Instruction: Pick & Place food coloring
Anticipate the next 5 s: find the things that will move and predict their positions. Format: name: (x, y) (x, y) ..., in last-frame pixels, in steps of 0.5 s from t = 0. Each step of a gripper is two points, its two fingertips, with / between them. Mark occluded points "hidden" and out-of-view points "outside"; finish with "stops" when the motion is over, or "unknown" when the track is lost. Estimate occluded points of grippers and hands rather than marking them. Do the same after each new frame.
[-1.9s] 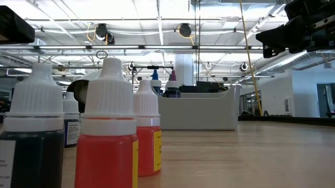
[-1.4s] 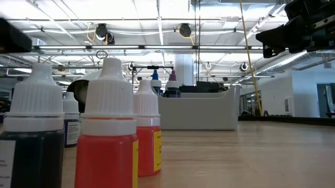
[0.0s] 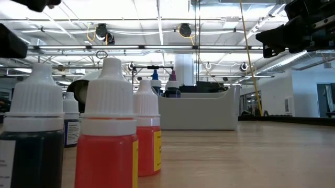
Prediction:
robot's left gripper: outside (6, 15)/outside (185, 10)/(185, 6) (210, 67)/(211, 67) (215, 93)/(215, 93) (212, 109)/(212, 110) (208, 117)/(209, 118) (213, 109)/(214, 111) (205, 66)/(208, 66) outside outside

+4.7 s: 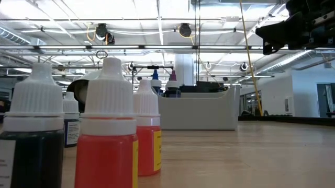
dark blue bottle with white cap: (70, 120) (70, 120) (70, 120) (70, 120) (70, 120) (70, 120) (70, 120) (70, 120) (70, 120) (70, 120) (65, 78)
robot's left gripper: outside (126, 16)/outside (111, 61)/(76, 56) (62, 49)/(21, 32) (85, 74)/(56, 63) (83, 104)/(53, 98) (88, 118)/(57, 115) (88, 137)/(54, 141) (96, 126)/(66, 126) (91, 124)/(71, 124) (70, 106)/(62, 105)

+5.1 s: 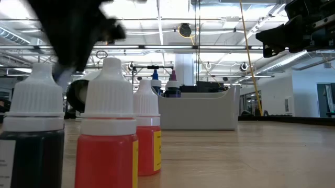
dark blue bottle with white cap: (64, 68) (141, 51) (196, 63) (203, 85) hidden hidden hidden (200, 101) hidden hidden hidden
robot's left gripper: (84, 78)/(77, 75) (186, 1)/outside (204, 66)/(206, 65) (212, 82)/(213, 82) (207, 105)/(209, 105) (206, 112)/(207, 113) (204, 113)/(205, 114) (206, 99)/(207, 100) (206, 109)/(207, 110) (210, 109)/(211, 111) (210, 110)/(212, 111)

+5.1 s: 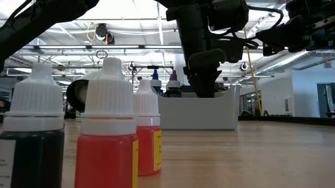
robot's left gripper: (211, 110)/(212, 111) (214, 118)/(214, 119) (209, 119)/(211, 121) (210, 63)/(214, 57) (155, 1)/outside (128, 3)/(128, 3) (131, 75)/(132, 75) (125, 104)/(125, 104) (124, 108)/(124, 108) (126, 116)/(126, 116) (135, 114)/(135, 114)
robot's right gripper: (257, 40)/(257, 40) (257, 40)/(257, 40) (257, 40)/(257, 40) (257, 40)/(257, 40) (257, 43)/(257, 43) (257, 47)/(257, 47) (255, 74)/(255, 74) (257, 92)/(257, 92) (246, 93)/(246, 93) (234, 99)/(234, 99) (229, 98)/(229, 98)

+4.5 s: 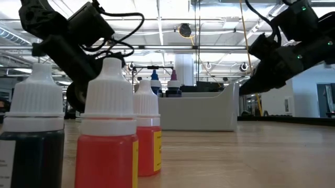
robot's left gripper: (126, 116)/(126, 116) (135, 114)/(135, 114) (145, 125)/(145, 125) (133, 126)/(133, 126) (130, 118)/(130, 118) (132, 100)/(132, 101) (127, 20)/(127, 20) outside (102, 30)/(102, 30) stops
robot's right gripper: (234, 99)/(234, 99) (229, 98)/(229, 98) (228, 101)/(228, 101) (227, 99)/(227, 99) (229, 97)/(229, 97) (232, 87)/(232, 87) (240, 64)/(240, 64) (247, 47)/(247, 47) (246, 36)/(246, 36) (204, 27)/(204, 27) outside

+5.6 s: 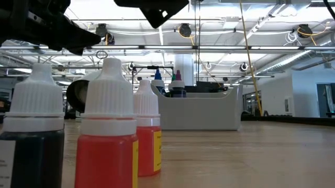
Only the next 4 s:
red bottle with yellow label: (145, 129) (145, 129) (145, 129) (146, 129) (147, 130) (153, 89) hidden (203, 42) (202, 48)
robot's right gripper: (120, 20)/(118, 23) (124, 81)/(105, 86) (165, 131)/(134, 127) (156, 151)/(131, 143) (150, 148)/(133, 143) (153, 127)/(145, 127) (180, 4)/(174, 9) (198, 26)/(197, 28) (200, 49)/(200, 50)

